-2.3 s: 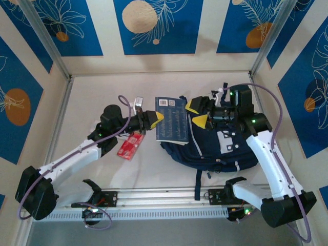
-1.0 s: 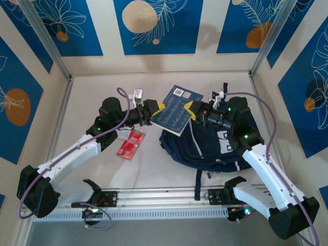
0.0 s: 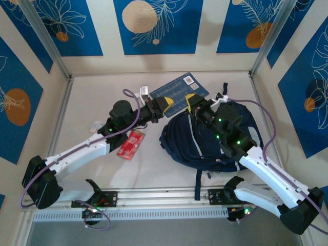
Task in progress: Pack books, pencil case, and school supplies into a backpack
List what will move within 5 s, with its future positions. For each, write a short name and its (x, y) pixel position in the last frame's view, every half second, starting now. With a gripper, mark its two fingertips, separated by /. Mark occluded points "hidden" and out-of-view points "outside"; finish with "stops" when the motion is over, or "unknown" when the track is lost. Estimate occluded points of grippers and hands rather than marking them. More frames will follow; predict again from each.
dark blue book: (179, 96) (171, 99) (156, 123) (151, 127) (147, 130) (145, 130) (155, 130) (168, 127) hidden hidden hidden
navy backpack: (211, 137) (211, 137) (211, 137) (211, 137) (211, 137) (211, 137) (209, 136) (203, 135) (200, 135) stops
robot's left gripper: (172, 101)/(172, 100) (164, 104)/(164, 103) (149, 125)/(150, 125) (146, 131)/(147, 131) (142, 132)/(144, 131) (141, 131)/(142, 131) (146, 131)/(147, 131) (164, 133)/(165, 132) (181, 129)/(181, 128) (201, 133)/(206, 128) (186, 135)/(192, 128)
robot's right gripper: (194, 92)/(194, 93) (204, 99)/(207, 107) (195, 131)/(202, 134) (189, 134)/(203, 134) (185, 134)/(197, 131) (190, 132)/(191, 132) (203, 122)/(203, 122) (195, 120)/(195, 120) (193, 117)/(193, 118) (196, 115)/(196, 116) (198, 116)/(198, 116)

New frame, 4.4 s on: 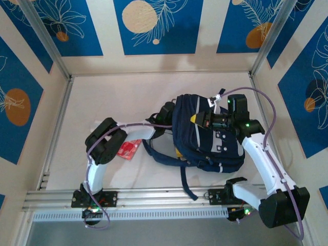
navy backpack: (200, 134) (200, 135) (201, 135) (204, 137) (208, 140) stops
red stationery packet: (131, 145) (131, 145) (131, 145) (131, 145) (131, 145) (134, 145) (145, 148) stops
robot's left gripper: (202, 131)/(204, 128) (191, 135)/(198, 128) (172, 137)/(179, 131) (127, 129)/(139, 121) (120, 137)/(133, 130) (129, 150)/(141, 145) (134, 151)/(145, 148) (135, 147)/(143, 143) (134, 149)/(145, 143) (138, 148)/(146, 140) (146, 146)/(152, 139)
robot's right gripper: (195, 116)/(195, 116) (197, 116)/(198, 116) (199, 117)/(199, 117) (202, 119)/(202, 119) (199, 119)/(208, 119) (181, 127)/(189, 126) (165, 133)/(169, 133) (155, 141)/(157, 140) (158, 143)/(159, 143) stops

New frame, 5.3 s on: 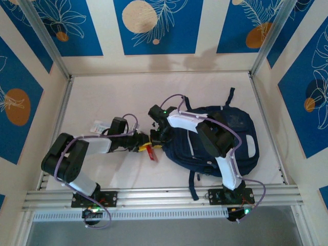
red stationery packet: (149, 147) (147, 149) (148, 136) (157, 139) (161, 137) (169, 122) (176, 107) (175, 107) (174, 106) (171, 106) (155, 119)
robot's left gripper: (150, 145)/(153, 142) (148, 146)/(148, 145) (147, 131)/(147, 130) (160, 136)/(160, 136) (164, 138)/(164, 138) (163, 122)/(165, 117) (165, 109)/(163, 101) (164, 108)/(162, 101) (167, 106)/(166, 104) (163, 105)/(163, 104) (148, 114)/(149, 114)
robot's right gripper: (158, 144)/(158, 144) (159, 143)/(159, 143) (165, 120)/(172, 122) (166, 119)/(171, 123) (165, 123)/(165, 123) (189, 104)/(189, 104) (195, 98)/(195, 99) (197, 100)/(197, 100) (194, 100)/(194, 100) (198, 101)/(199, 105) (191, 117)/(198, 120)

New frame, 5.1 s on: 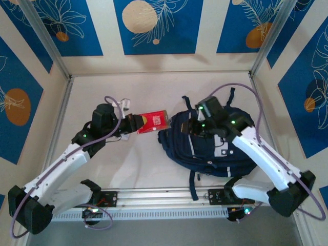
navy backpack: (209, 141) (209, 141) (209, 141) (209, 141) (209, 141) (208, 142) (206, 141) (195, 127) (185, 117) (180, 116) (176, 114)
red stationery packet: (152, 122) (145, 130) (142, 136) (139, 139) (137, 141) (138, 140) (141, 137) (141, 137) (145, 131) (153, 123) (160, 114)
yellow book: hidden hidden hidden hidden hidden hidden hidden (182, 133) (179, 132) (175, 130) (171, 128)
robot's left gripper: (145, 119)/(145, 118) (139, 128)/(140, 128) (136, 132)/(137, 132) (133, 136)/(134, 136) (131, 138)/(131, 138) (132, 136)/(133, 136) (136, 133)/(137, 133) (136, 132)/(137, 132) (134, 132)/(135, 132) (142, 121)/(142, 120) (155, 112)/(155, 112)
robot's right gripper: (188, 124)/(196, 126) (192, 123)/(213, 123) (186, 125)/(204, 126) (182, 132)/(199, 132) (188, 132)/(188, 132) (190, 129)/(191, 129) (193, 127)/(193, 127) (184, 108)/(184, 107) (172, 103)/(172, 103) (178, 91)/(178, 91) (177, 92)/(177, 92)

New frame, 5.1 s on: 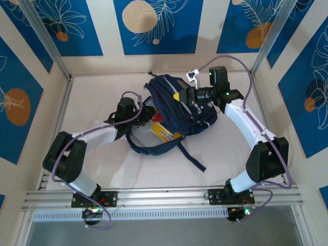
navy backpack: (175, 114) (175, 114) (176, 115) (181, 118) stops
red stationery packet: (162, 113) (170, 121) (180, 130) hidden hidden hidden hidden hidden hidden hidden hidden
clear plastic stationery packet: (111, 130) (111, 130) (111, 130) (111, 130) (111, 130) (111, 130) (113, 133) hidden (119, 138) stops
robot's left gripper: (158, 111)/(158, 110) (174, 114)/(179, 108) (151, 114)/(158, 109) (113, 127)/(127, 118) (102, 134)/(115, 122) (102, 137)/(113, 124) (105, 138)/(115, 127) (118, 148)/(128, 140) (114, 149)/(123, 141) (116, 146)/(116, 145) (117, 147)/(117, 147)
robot's right gripper: (177, 93)/(177, 92) (179, 92)/(179, 92) (186, 96)/(186, 96) (187, 105)/(188, 105) (182, 109)/(192, 106) (186, 117)/(197, 114) (183, 121)/(192, 119) (166, 130)/(174, 128) (148, 129)/(153, 129) (131, 128)/(139, 127) (127, 133)/(136, 132)

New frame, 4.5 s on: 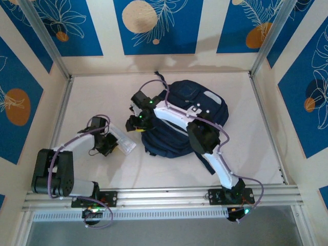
clear plastic stationery packet: (119, 138) (119, 138) (120, 139) (131, 132) (151, 120) (166, 114) (167, 131) (168, 148) (163, 151) (163, 151) (156, 134)
robot's left gripper: (116, 146)/(116, 146) (117, 147)/(117, 147) (117, 147)/(117, 147) (113, 146)/(117, 139) (118, 139)/(125, 130) (136, 113)/(142, 109) (138, 131)/(144, 139) (140, 138)/(143, 152) (150, 147)/(150, 159) (153, 149)/(153, 150) (142, 139)/(142, 139)
robot's right gripper: (131, 128)/(139, 127) (126, 133)/(136, 132) (121, 140)/(127, 140) (130, 134)/(130, 134) (151, 122)/(151, 122) (172, 122)/(172, 122) (185, 145)/(185, 144) (190, 152)/(190, 151) (183, 148)/(183, 148) (180, 148)/(180, 147) (180, 141)/(183, 130)

